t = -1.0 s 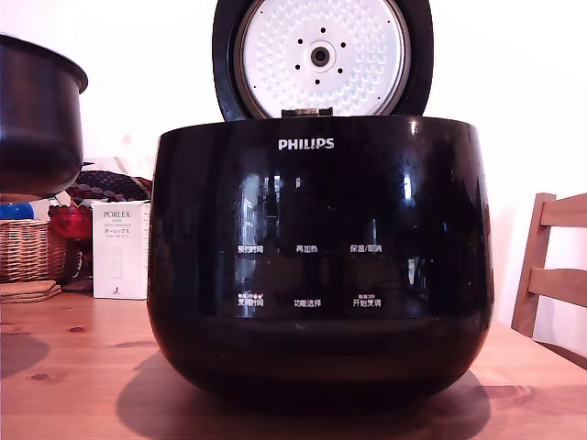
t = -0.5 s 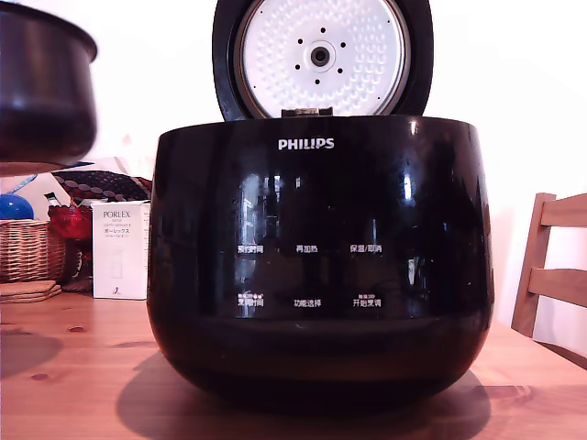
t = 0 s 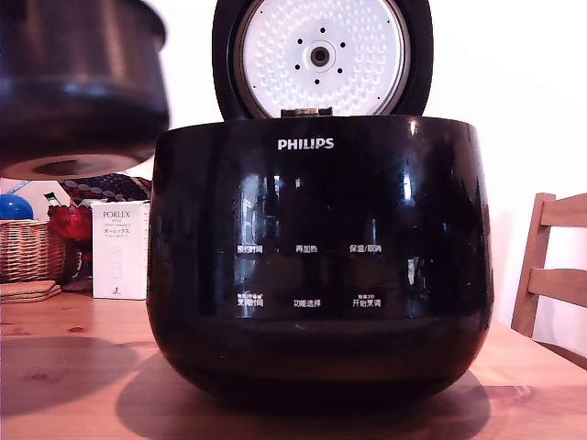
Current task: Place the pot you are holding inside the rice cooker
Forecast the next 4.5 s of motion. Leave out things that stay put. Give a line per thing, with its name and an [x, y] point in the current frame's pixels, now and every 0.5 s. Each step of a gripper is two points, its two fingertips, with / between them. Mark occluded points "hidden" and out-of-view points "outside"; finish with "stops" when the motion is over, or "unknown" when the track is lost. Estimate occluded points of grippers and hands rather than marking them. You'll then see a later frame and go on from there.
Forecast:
dark metal inner pot: [62, 82] [148, 16] [245, 21] [303, 60] [312, 96] [319, 133] [316, 172] [318, 170] [324, 169] [324, 193]
black robot gripper: outside outside outside outside outside [252, 107]/[265, 104] [254, 143]/[268, 138] [252, 137]/[267, 132] [252, 94]/[268, 91] [249, 28]/[261, 27]

